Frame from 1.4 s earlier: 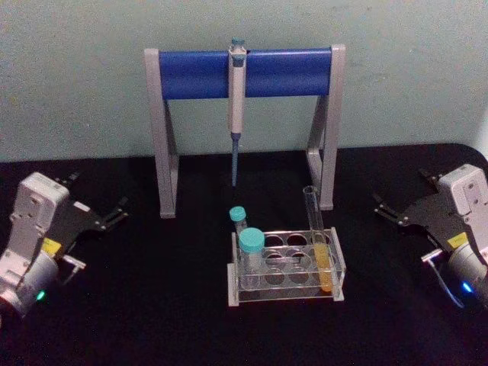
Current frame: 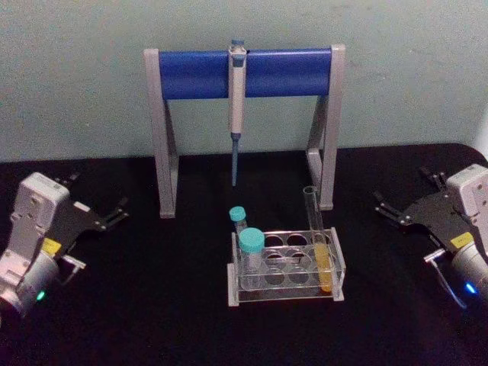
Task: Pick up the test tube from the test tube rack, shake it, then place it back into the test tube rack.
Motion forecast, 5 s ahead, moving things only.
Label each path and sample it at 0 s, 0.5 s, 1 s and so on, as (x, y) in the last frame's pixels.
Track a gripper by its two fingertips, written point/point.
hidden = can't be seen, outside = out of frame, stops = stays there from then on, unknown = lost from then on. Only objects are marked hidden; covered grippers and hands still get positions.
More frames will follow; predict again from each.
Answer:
robot's right gripper: (379, 193)/(423, 169) (369, 188)/(414, 163) (355, 195)/(396, 166) (324, 218)/(358, 181) (303, 226)/(331, 188) (294, 222)/(321, 185) (294, 220)/(321, 184) (296, 218)/(323, 182) (296, 218)/(323, 182) (299, 211)/(318, 187) (307, 204)/(314, 195)

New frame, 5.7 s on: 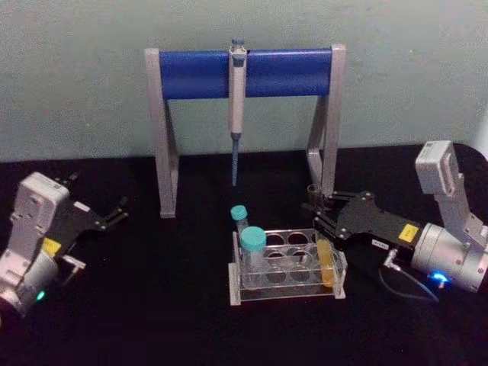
glass test tube with orange liquid: (321, 236) (322, 218) (324, 184) (315, 162) (305, 169) (320, 165) (301, 160) (307, 179) (315, 168) (301, 161) (304, 180)
robot's right gripper: (307, 204)/(314, 195) (309, 187)/(316, 178) (318, 152)/(325, 142) (308, 126)/(316, 117) (295, 142)/(302, 132) (314, 130)/(322, 120) (293, 127)/(300, 118) (294, 148)/(301, 138) (311, 131)/(319, 121) (294, 121)/(301, 112) (292, 152)/(297, 142)

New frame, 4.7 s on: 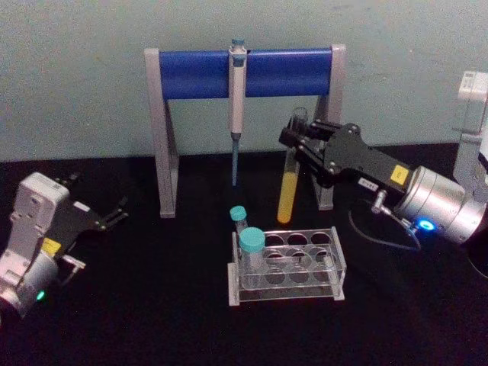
glass test tube with orange liquid: (292, 165) (313, 190) (321, 166) (317, 174) (314, 182) (312, 188) (317, 194) (324, 203) (327, 212) (327, 221) (325, 227)
robot's right gripper: (286, 131)/(292, 122) (307, 154)/(313, 144) (313, 131)/(320, 123) (284, 134)/(291, 125) (297, 151)/(303, 142) (305, 153)/(311, 144) (308, 159)/(314, 149) (319, 169)/(325, 159) (319, 179)/(325, 169) (319, 188)/(325, 179) (317, 195)/(323, 186)

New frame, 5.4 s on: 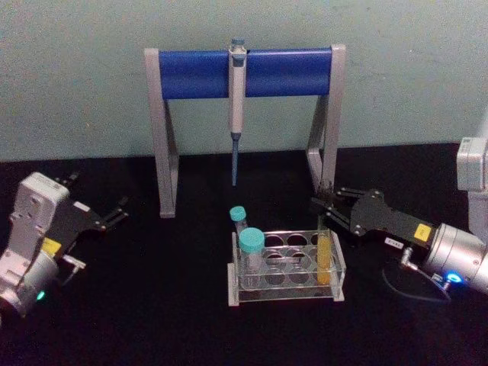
robot's right gripper: (315, 199)/(320, 190) (313, 204)/(318, 196) (314, 205)/(319, 197) (314, 205)/(319, 197) (308, 209)/(321, 191) (304, 217)/(327, 185) (305, 210)/(330, 176) (324, 157)/(362, 129) (332, 160)/(374, 142) (331, 180)/(373, 166) (330, 185)/(372, 170)

